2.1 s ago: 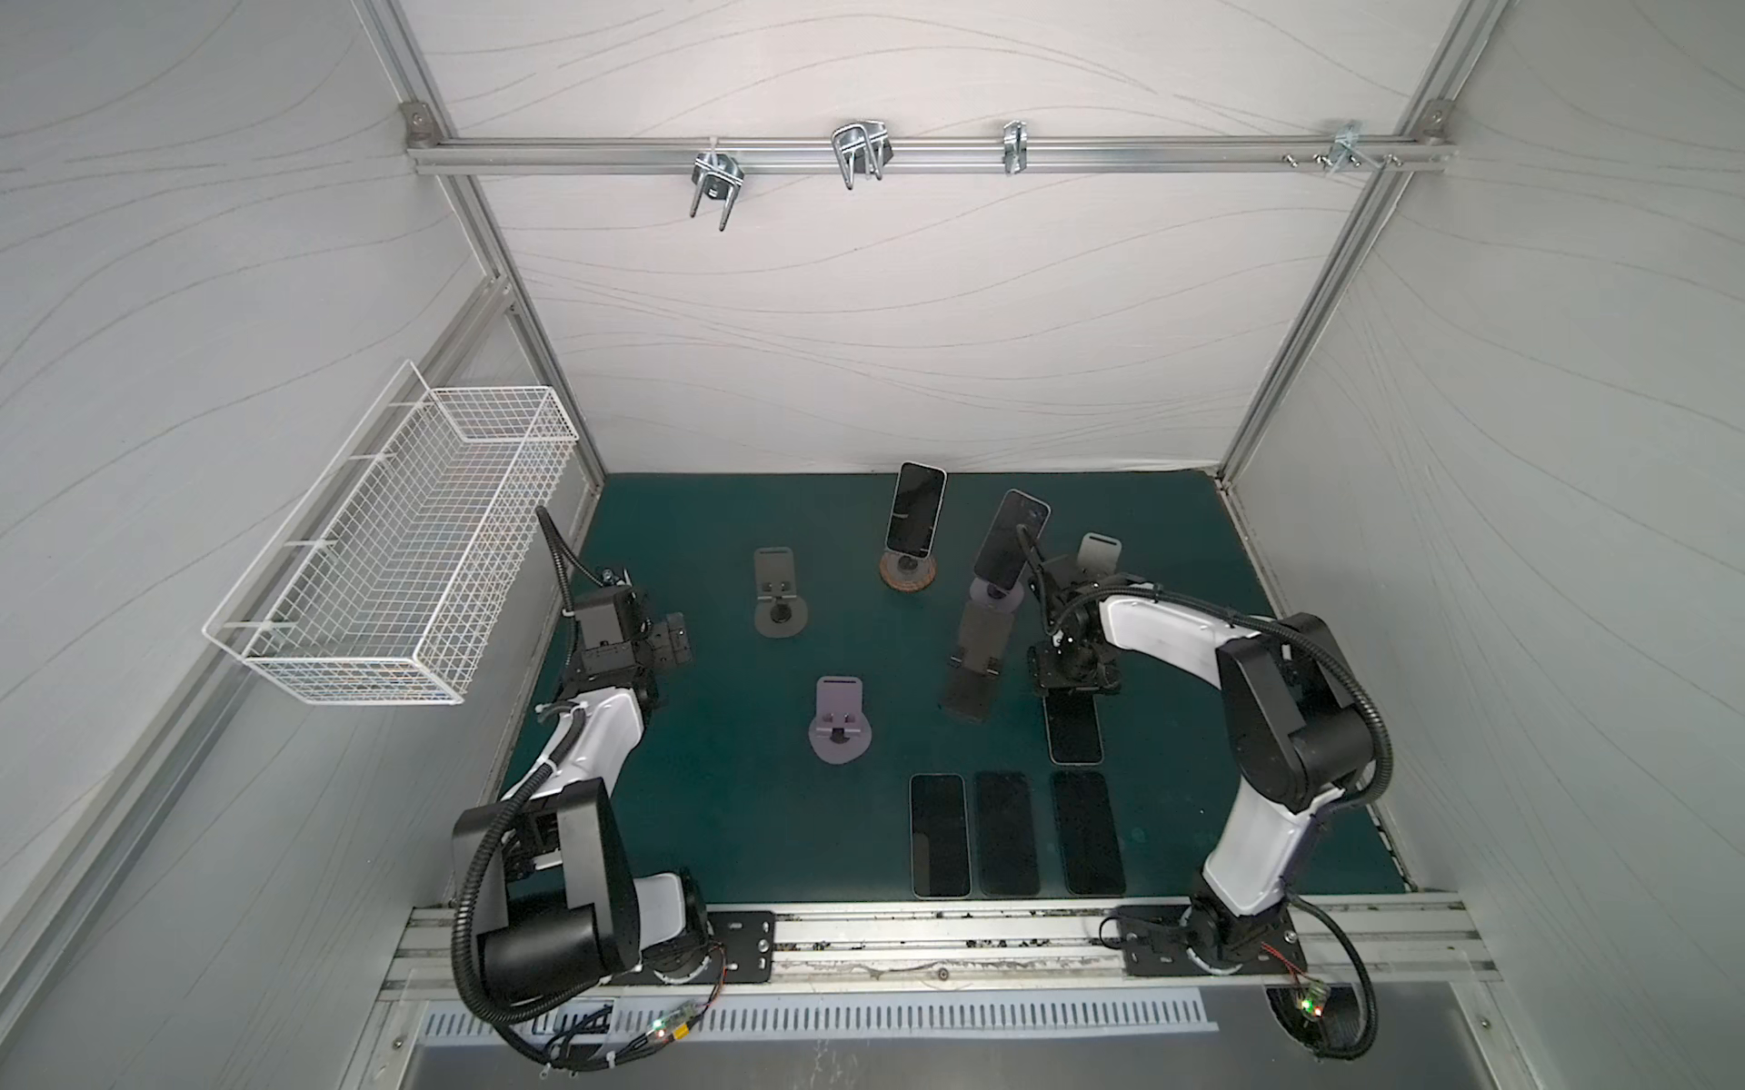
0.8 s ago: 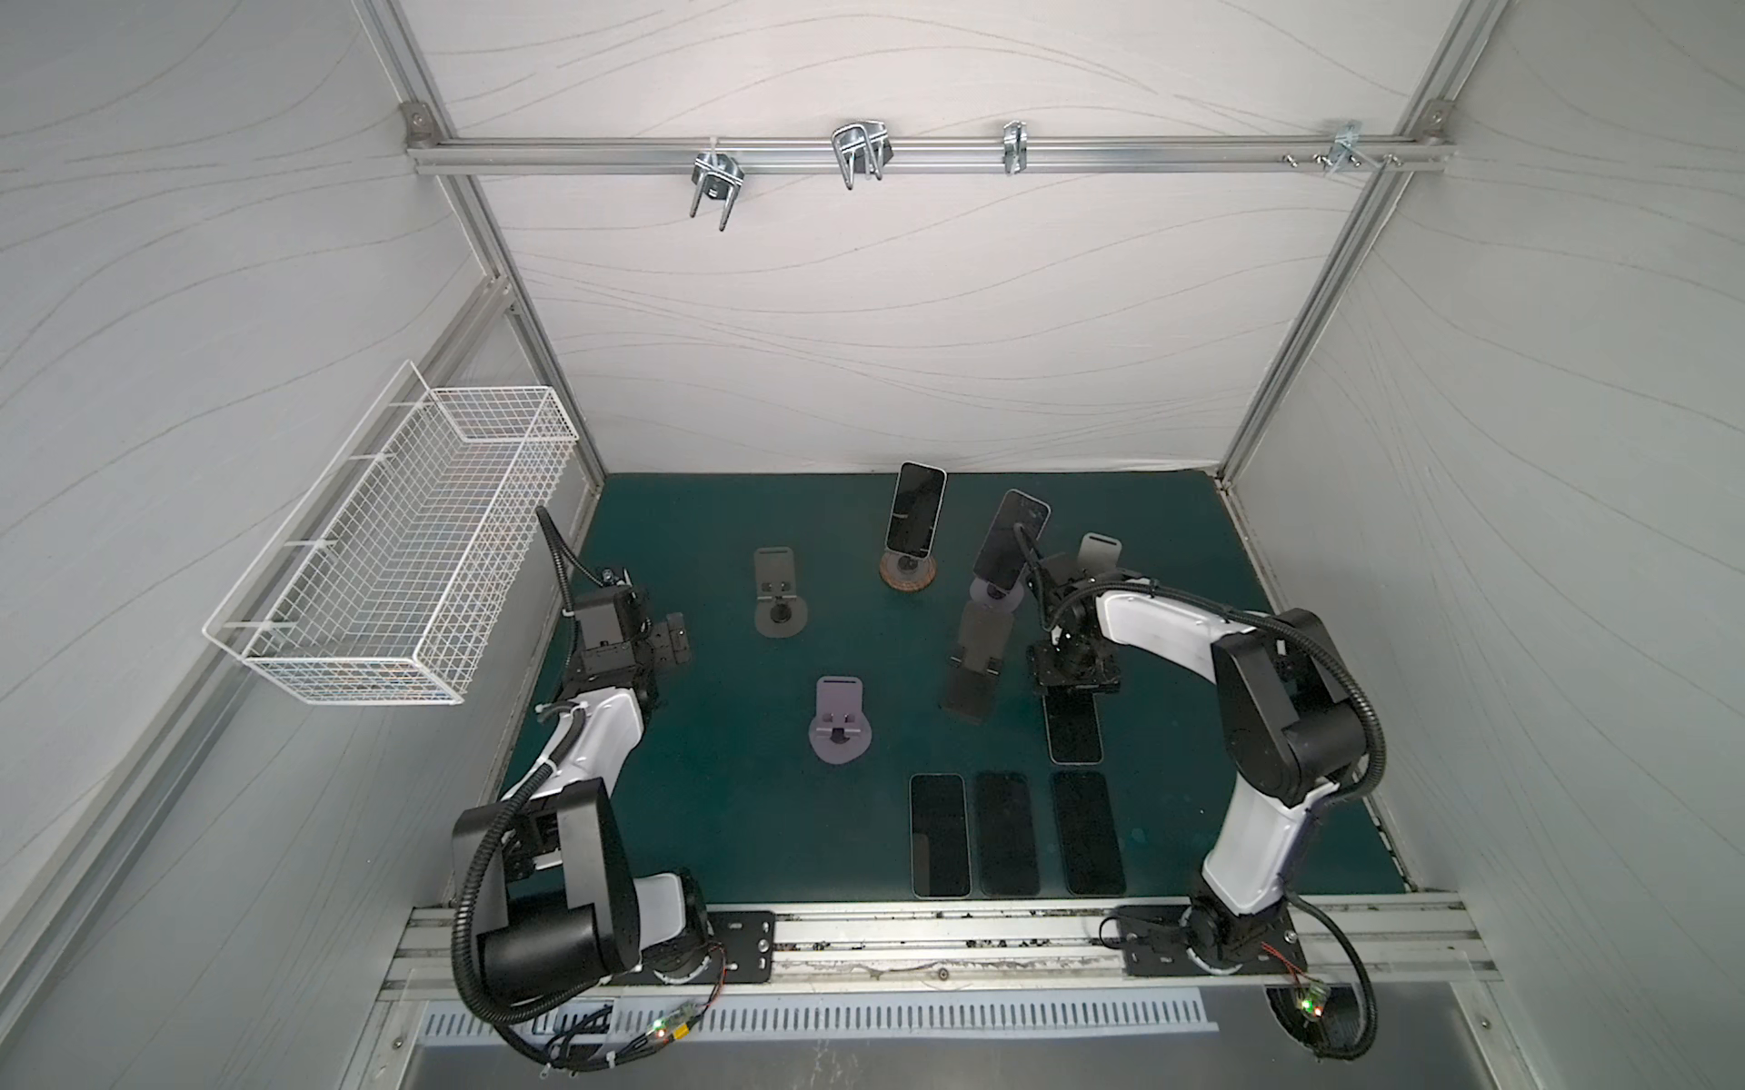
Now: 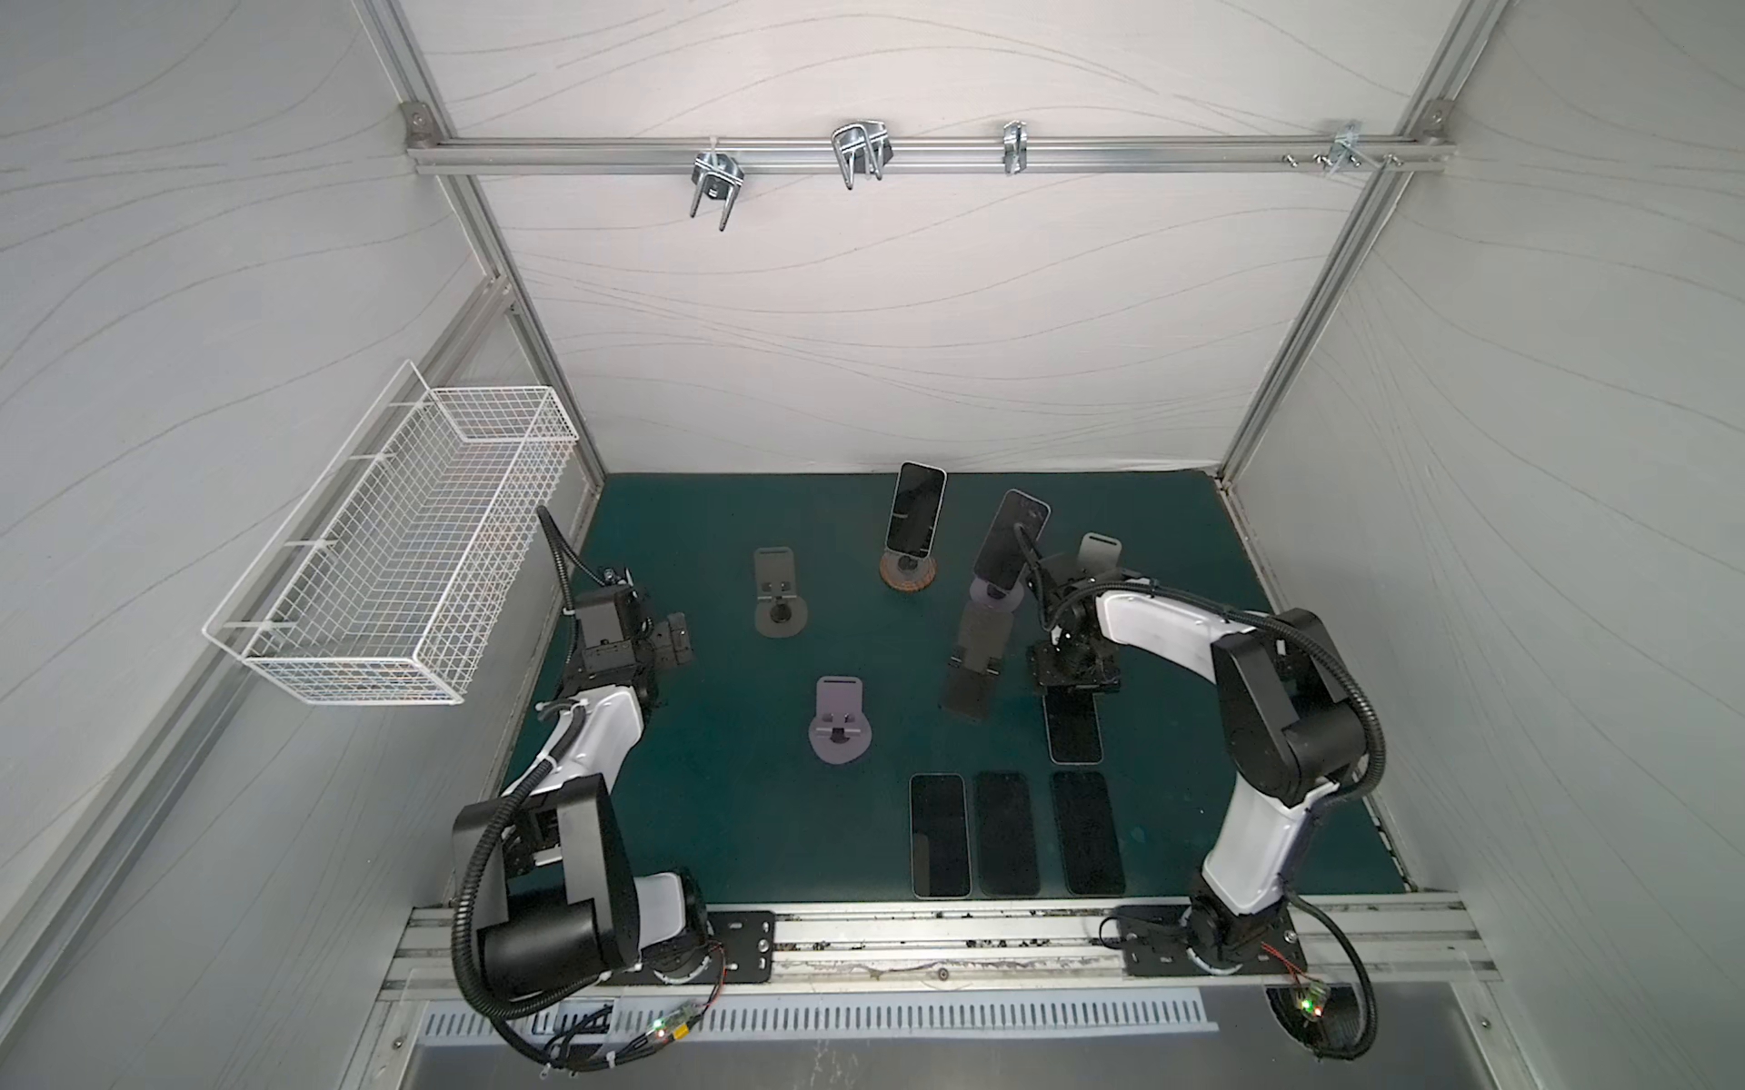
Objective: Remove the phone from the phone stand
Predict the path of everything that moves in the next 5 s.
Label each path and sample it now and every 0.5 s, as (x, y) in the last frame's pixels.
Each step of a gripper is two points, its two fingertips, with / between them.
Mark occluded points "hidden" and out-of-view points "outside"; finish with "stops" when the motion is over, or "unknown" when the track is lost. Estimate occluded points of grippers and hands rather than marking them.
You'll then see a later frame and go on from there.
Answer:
right gripper: (1042, 692)/(1099, 692) (1039, 689)/(1101, 689) (1036, 687)/(1104, 687) (1036, 655)/(1099, 658) (1048, 649)/(1104, 652) (1057, 620)/(1109, 630) (1028, 587)/(1083, 598) (994, 554)/(1053, 565) (978, 536)/(1036, 548) stops

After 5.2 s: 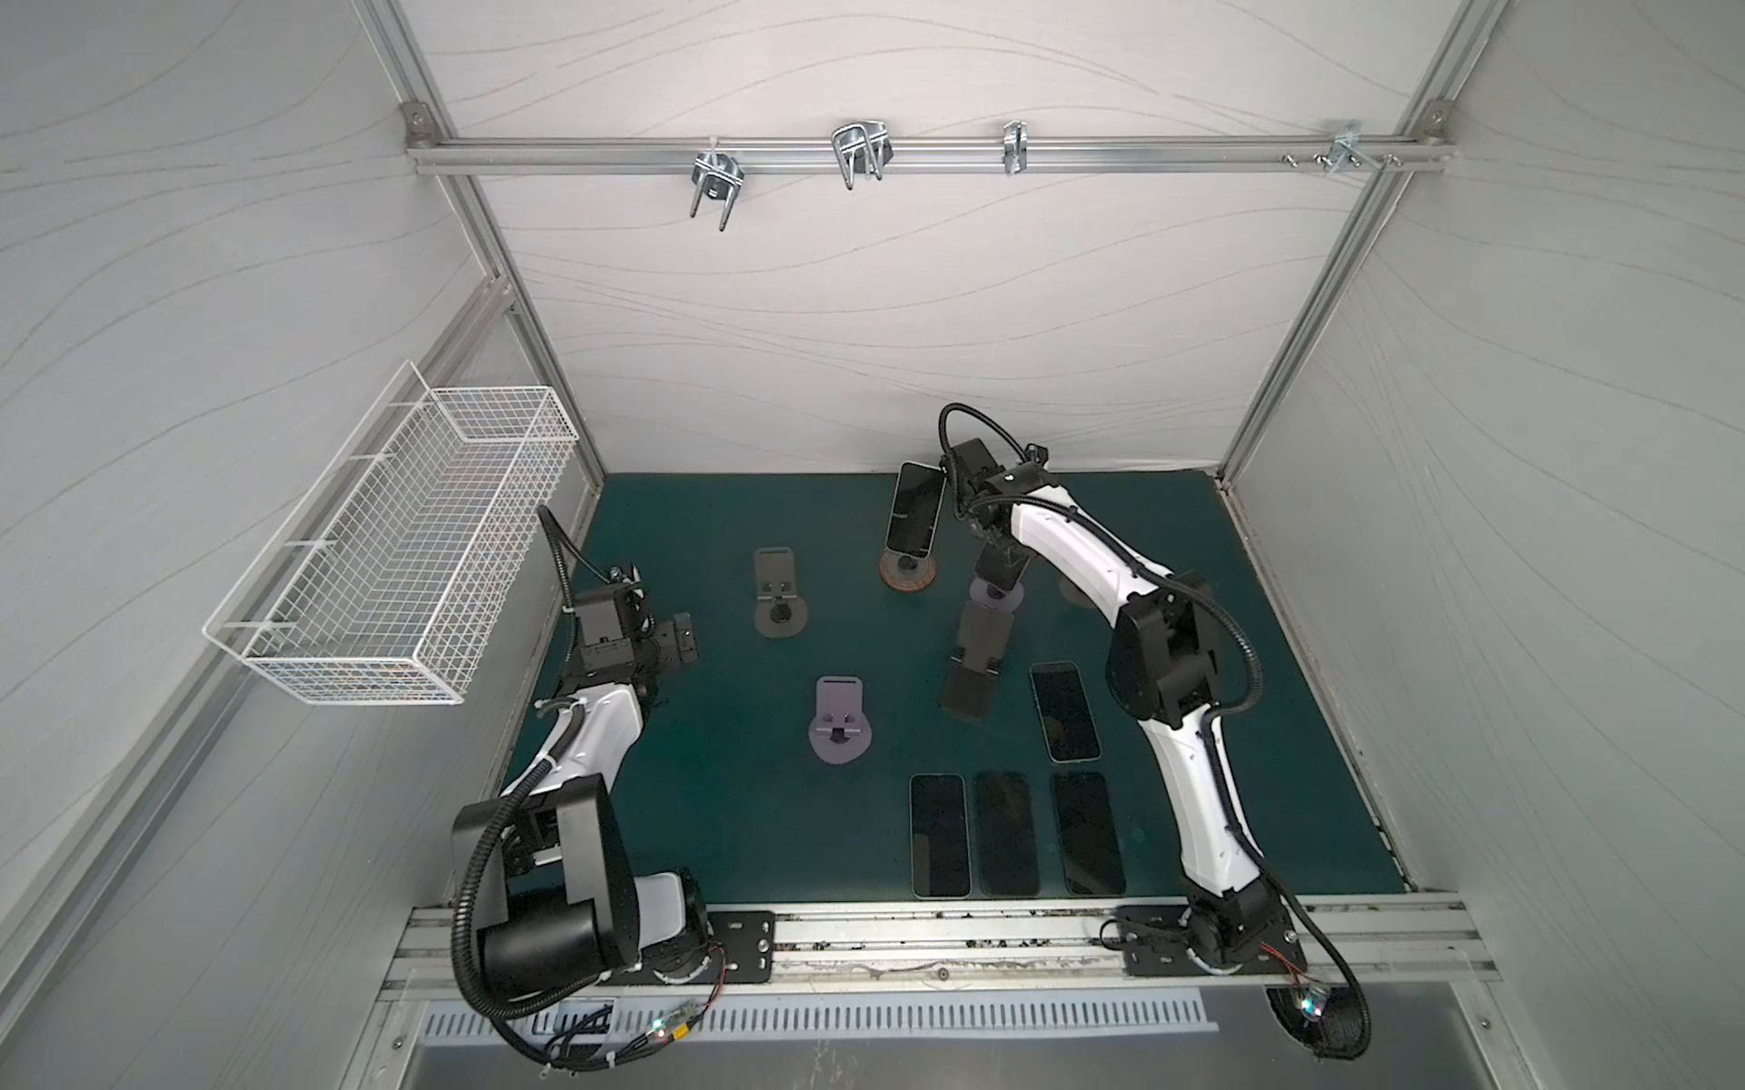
dark phone with grey rim: (1012, 540) (1013, 541) (1009, 543) (982, 545) (954, 547) (931, 576) (918, 636) (911, 673) (909, 695) (911, 706) (911, 714)
right gripper: (984, 534)/(1036, 548) (987, 534)/(1038, 548) (984, 535)/(1034, 548) (955, 541)/(1007, 550) (925, 547)/(981, 552) (900, 577)/(959, 578) (886, 630)/(946, 629) (880, 660)/(938, 656) (879, 677)/(936, 672) (881, 687)/(938, 682) (881, 695)/(938, 690)

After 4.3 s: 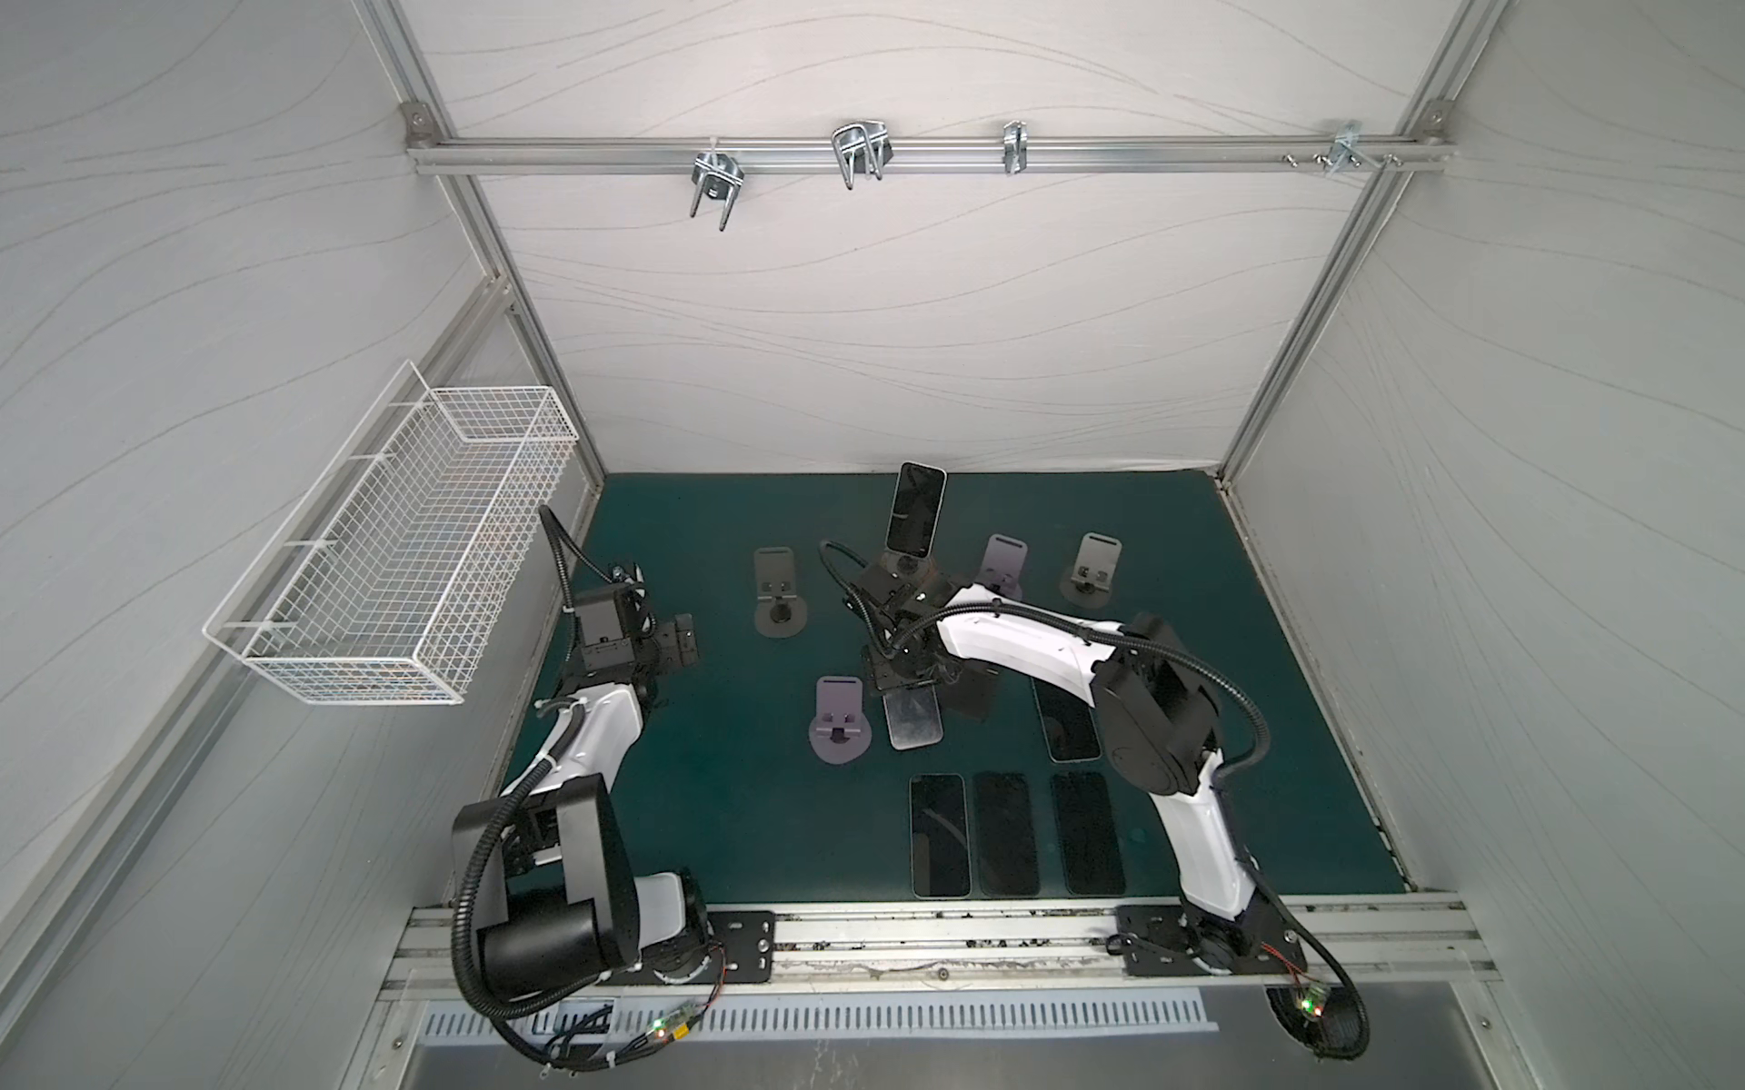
right gripper: (881, 684)/(938, 679) (881, 692)/(938, 687) (881, 700)/(938, 695) (881, 700)/(938, 695) (881, 700)/(938, 695) (879, 700)/(938, 695) (876, 699)/(938, 693) (874, 696)/(938, 691) (872, 680)/(938, 676) (918, 638)/(977, 641) (1052, 642)/(1099, 656)

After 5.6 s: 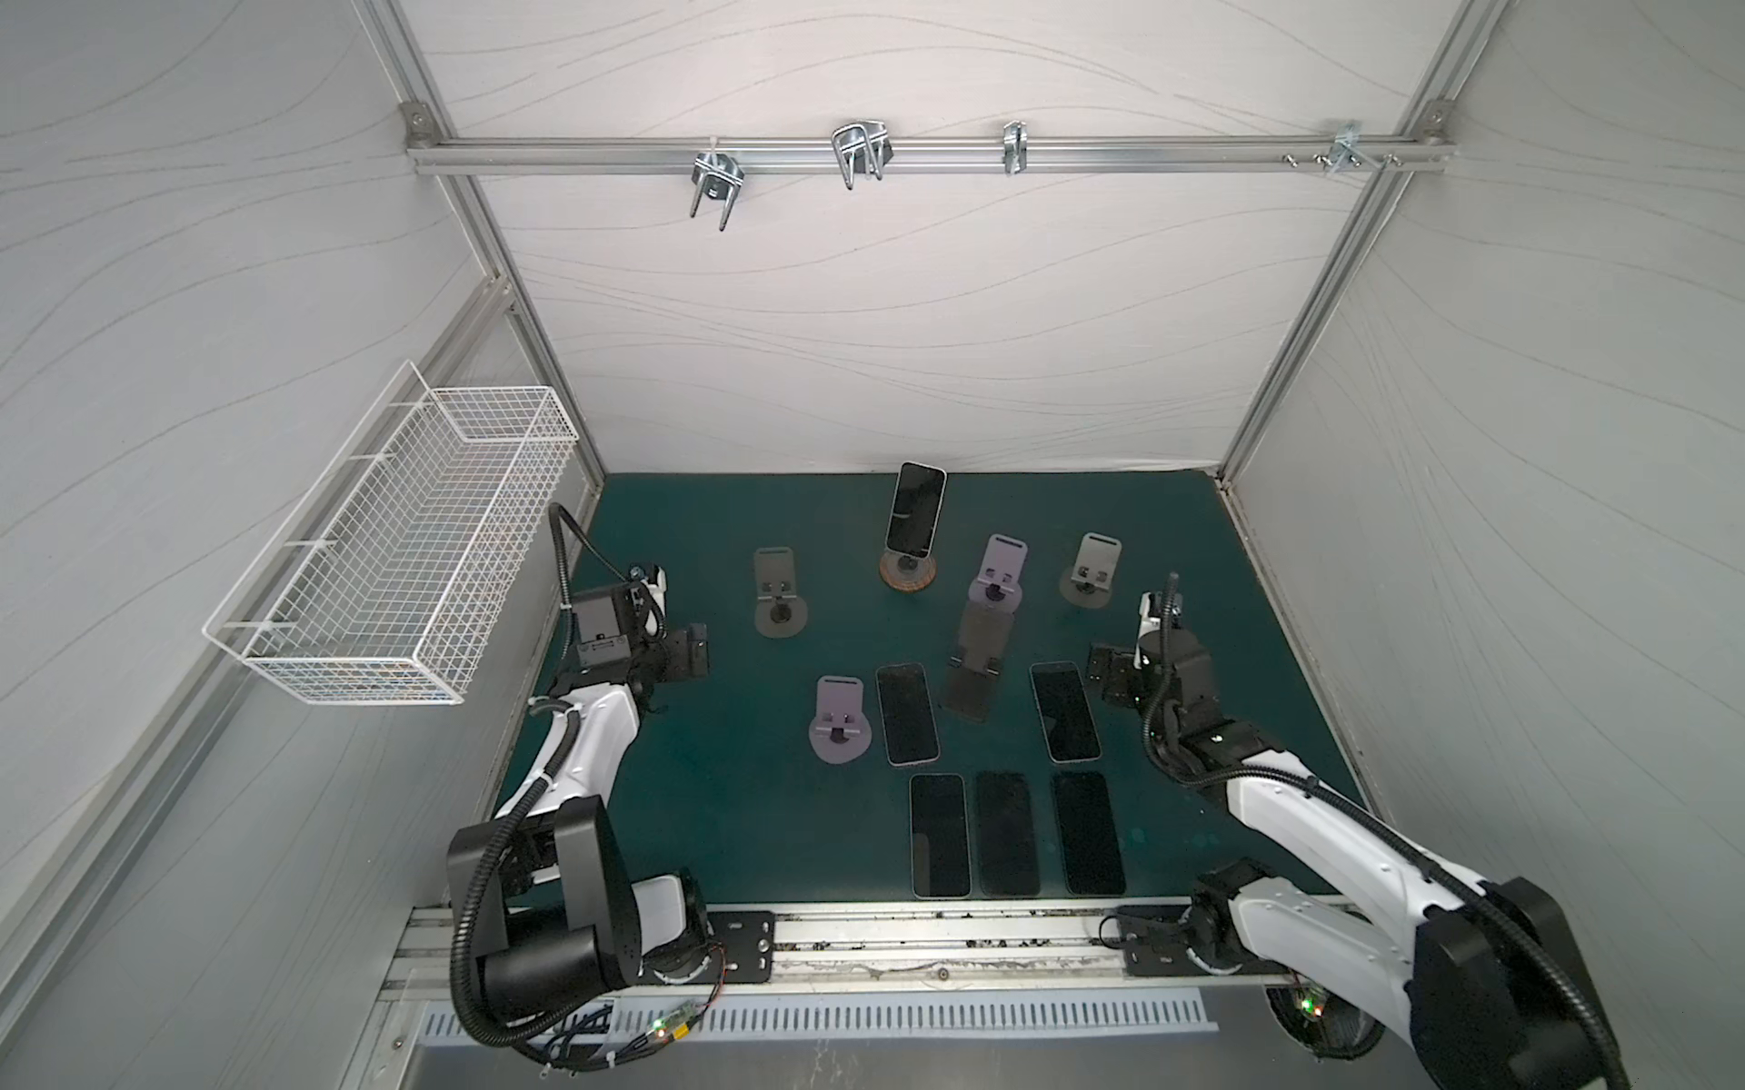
black phone with silver rim: (916, 510) (916, 510) (916, 510) (916, 510) (916, 510) (916, 510) (916, 509) (916, 507) (913, 496) (897, 488) (795, 570)
left gripper: (703, 627)/(706, 673) (789, 563)/(778, 609) (882, 510)/(866, 557) (905, 473)/(901, 517) (904, 483)/(918, 514) (903, 493)/(936, 511) (902, 499)/(945, 510) (897, 499)/(941, 510) (894, 482)/(941, 493) (875, 474)/(924, 485) (771, 556)/(827, 562)

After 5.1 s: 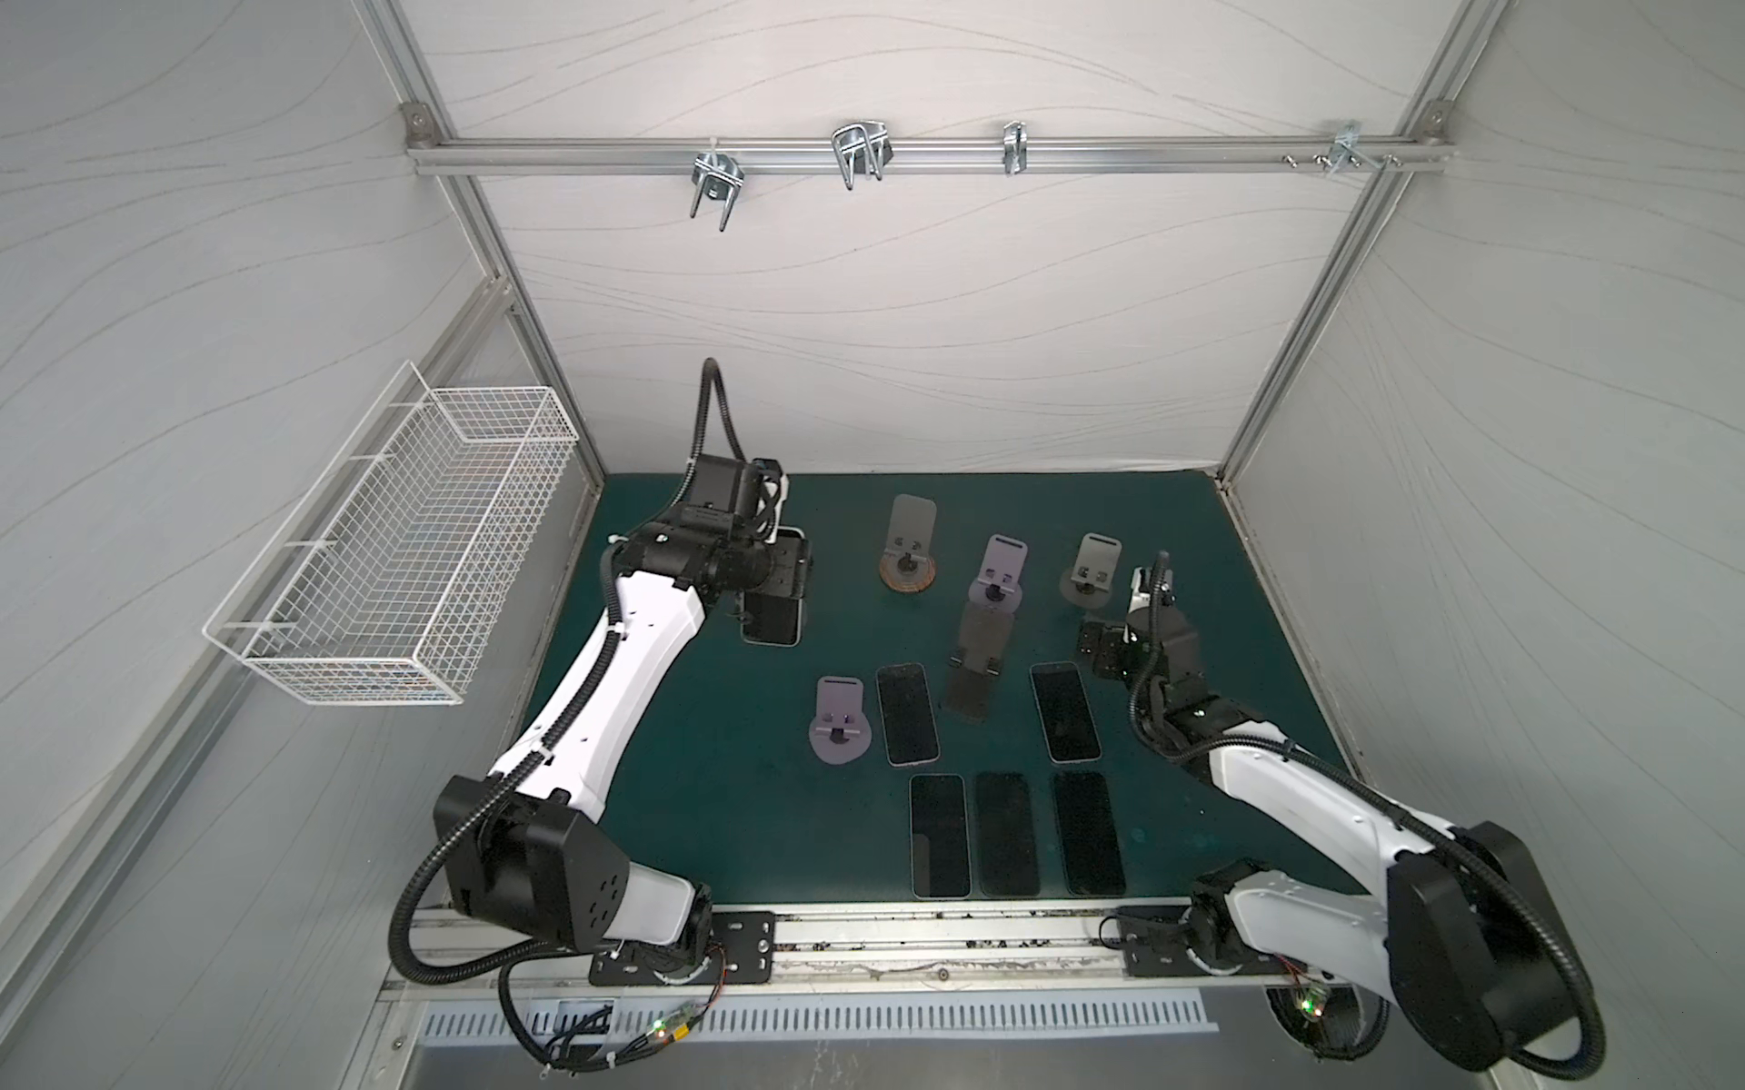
black phone with silver rim: (774, 586) (768, 663) (763, 740) (762, 805) (787, 819) (815, 830) (826, 837) stops
left gripper: (750, 572)/(807, 578) (749, 643)/(799, 658) (748, 714)/(791, 739) (753, 775)/(789, 809) (788, 790)/(814, 831) (823, 802)/(838, 845) (840, 807)/(848, 853) stops

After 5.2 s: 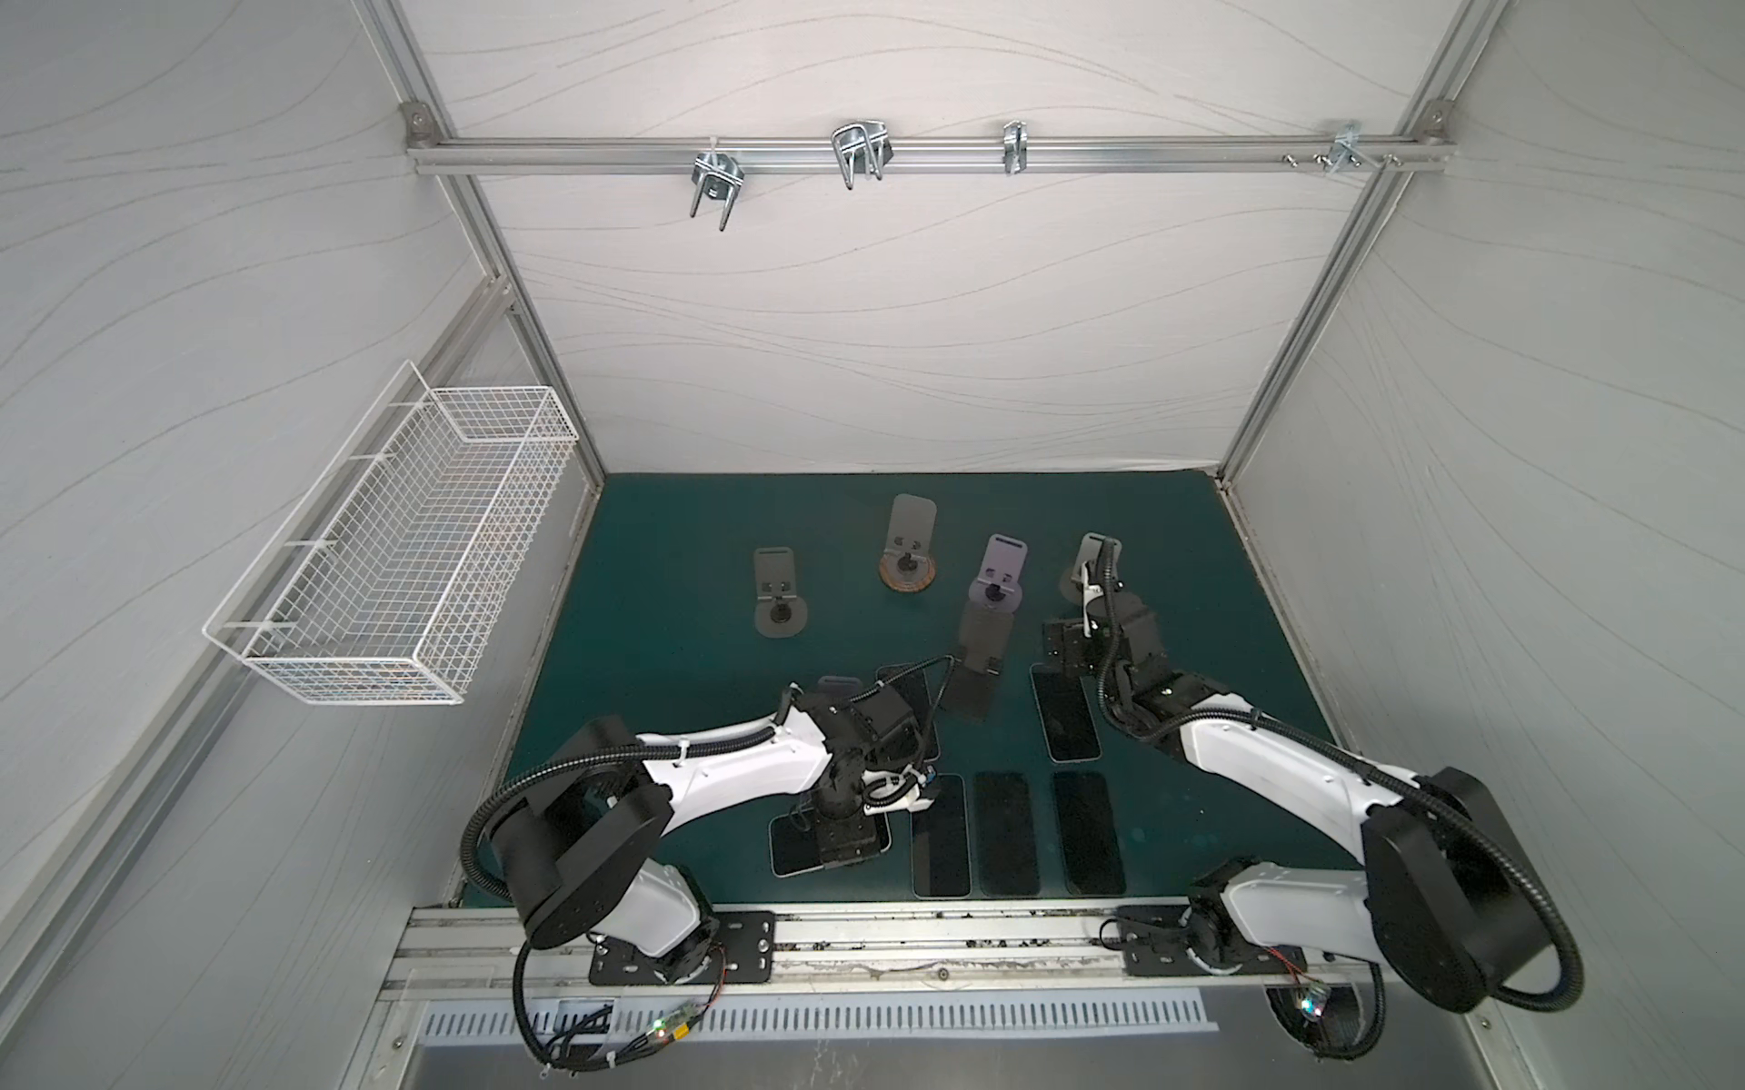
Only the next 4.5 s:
left gripper: (840, 804)/(851, 856) (842, 802)/(853, 856) (842, 783)/(863, 826) (845, 696)/(827, 733) (784, 629)/(773, 676) (762, 625)/(759, 670) stops
right gripper: (1044, 657)/(1088, 673) (1044, 657)/(1088, 673) (1054, 658)/(1096, 678) (1091, 649)/(1130, 677) (1117, 639)/(1153, 667) (1110, 646)/(1145, 671) (1101, 647)/(1136, 672) stops

